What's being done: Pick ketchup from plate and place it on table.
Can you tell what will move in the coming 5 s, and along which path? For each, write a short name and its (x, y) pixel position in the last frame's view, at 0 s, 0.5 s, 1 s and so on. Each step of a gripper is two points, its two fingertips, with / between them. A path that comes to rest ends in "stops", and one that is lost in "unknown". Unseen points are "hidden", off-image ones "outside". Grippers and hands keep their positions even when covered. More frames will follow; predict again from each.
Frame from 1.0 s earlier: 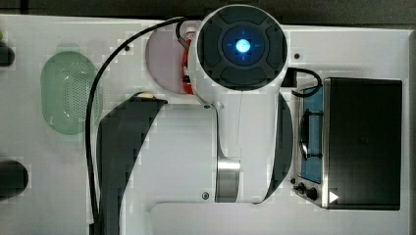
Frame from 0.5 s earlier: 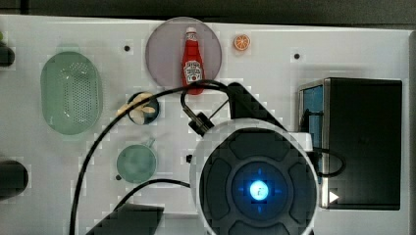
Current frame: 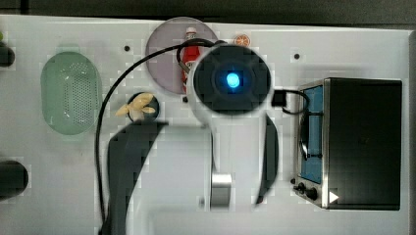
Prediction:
red ketchup bottle: (192, 64) (192, 64) hidden hidden hidden hidden hidden hidden hidden (224, 110) (224, 137)
gripper: (231, 122)/(201, 93) (217, 110)/(193, 89) (209, 95)/(182, 84) (207, 80)/(180, 77) (207, 72)/(182, 72) (205, 66)/(184, 66) (203, 66)/(186, 65) (208, 62)/(187, 61) (227, 59)/(199, 56) (240, 129)/(215, 124) (237, 151)/(217, 145)

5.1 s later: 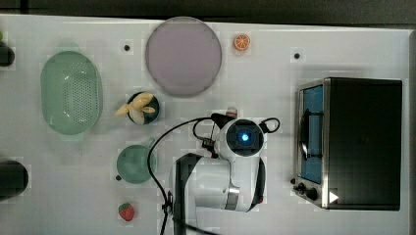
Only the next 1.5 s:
gripper: (235, 154)/(216, 149) (237, 148)/(211, 141) (243, 142)/(215, 128) (248, 147)/(216, 117)

